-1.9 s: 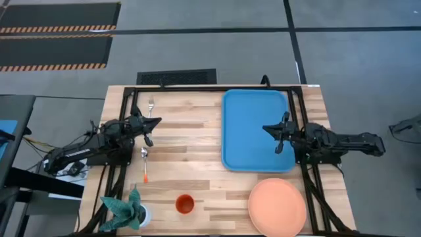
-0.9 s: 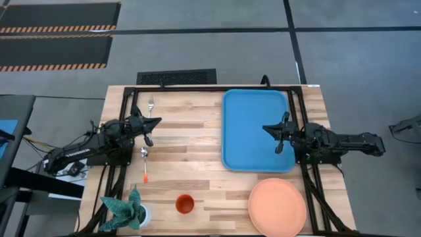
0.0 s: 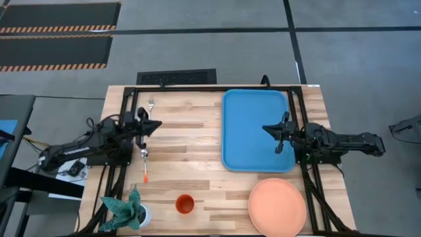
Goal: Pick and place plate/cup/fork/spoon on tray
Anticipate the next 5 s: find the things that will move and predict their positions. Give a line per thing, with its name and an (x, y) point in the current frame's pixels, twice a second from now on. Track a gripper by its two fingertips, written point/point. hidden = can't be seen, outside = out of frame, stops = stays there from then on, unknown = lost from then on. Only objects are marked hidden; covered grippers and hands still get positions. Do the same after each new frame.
blue tray: (257, 130) (257, 130) (257, 130) (257, 130) (257, 130) (257, 130) (255, 131) (253, 133) (247, 131) (234, 129) (221, 127)
robot's left gripper: (162, 122)/(162, 122) (187, 122)/(187, 122) (211, 126)/(211, 126) (220, 128)/(221, 129) (221, 125)/(226, 128) (221, 122)/(224, 124) (223, 121)/(225, 122) (223, 118)/(224, 118) (224, 111)/(225, 112) (219, 95)/(220, 95) (206, 89)/(206, 90)

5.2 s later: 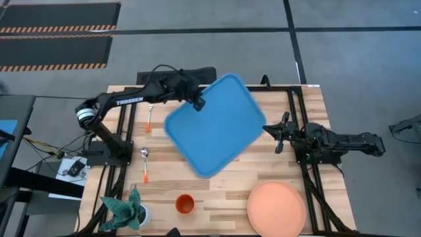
blue tray: (216, 126) (212, 135) (213, 140) (214, 147) stops
robot's left gripper: (201, 93)/(201, 94) (204, 99)/(204, 100) (214, 106)/(214, 106) (214, 108)/(214, 108) (209, 117)/(209, 117) (188, 136)/(188, 136) (191, 132)/(191, 132) (184, 122)/(184, 122) (179, 130)/(179, 130) (179, 135)/(179, 135) (176, 135)/(176, 135)

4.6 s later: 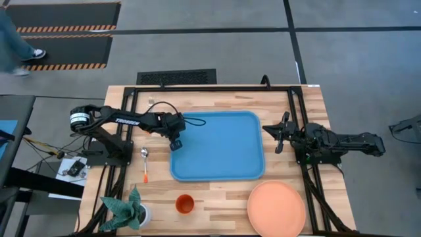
robot's left gripper: (178, 135)/(178, 135) (175, 135)/(175, 135) (196, 119)/(196, 119) (205, 119)/(205, 119) (190, 118)/(190, 118) (188, 119)/(188, 119) stops
robot's right gripper: (263, 128)/(263, 126) (263, 128)/(263, 126) (263, 128)/(263, 126) (263, 128)/(263, 126) (266, 123)/(266, 121) (259, 125)/(260, 125) (251, 136)/(251, 135) (253, 142)/(253, 142) (256, 144)/(256, 144) (252, 141)/(252, 141) (251, 140)/(251, 139)

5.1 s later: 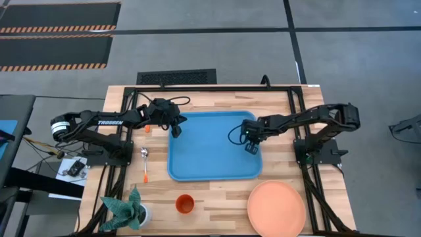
fork with orange handle: (149, 115) (149, 115) (149, 115) (149, 115) (149, 115) (149, 115) (149, 115) (149, 115) (150, 115) (150, 117) (161, 122)
robot's left gripper: (187, 119)/(187, 119) (189, 121)/(189, 121) (188, 122)/(188, 122) (164, 113)/(167, 115) (148, 112)/(154, 114) (146, 113)/(151, 115) (149, 113)/(153, 114) (149, 113)/(152, 114) (150, 114)/(152, 115) (151, 116)/(151, 116) (163, 119)/(163, 119)
robot's right gripper: (250, 139)/(251, 138) (241, 135)/(241, 135) (241, 130)/(241, 130) (241, 131)/(241, 131) (241, 130)/(241, 130) (241, 130)/(241, 130) (241, 130)/(241, 130) (240, 131)/(240, 131) (240, 131)/(240, 131) stops

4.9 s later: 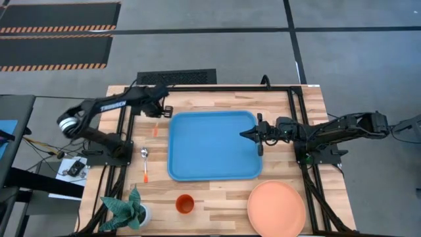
fork with orange handle: (158, 118) (175, 139) (179, 142) stops
robot's left gripper: (159, 116)/(159, 116) (174, 136)/(174, 136) (179, 139)/(179, 139) (177, 138)/(177, 138) (178, 139)/(178, 139) (176, 140)/(176, 140) (178, 141)/(178, 141) (176, 141)/(178, 141) (174, 141)/(176, 141) (178, 136)/(180, 137) (192, 139)/(192, 140)

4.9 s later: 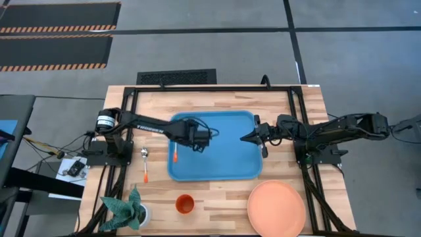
red cup: (185, 204) (185, 204) (185, 204) (185, 204) (186, 200) (193, 182) (199, 164) (206, 147) (212, 140) (212, 140) hidden
robot's left gripper: (188, 137)/(190, 138) (203, 148)/(203, 148) (196, 174)/(196, 176) (184, 196)/(181, 202) (181, 204)/(178, 210) (184, 202)/(181, 208) (190, 192)/(190, 192) (207, 149)/(207, 149) (215, 144)/(215, 144) (215, 145)/(215, 147) (221, 143)/(221, 145)
robot's right gripper: (241, 139)/(241, 139) (241, 145)/(241, 145) (239, 146)/(239, 146) (240, 152)/(240, 151) stops

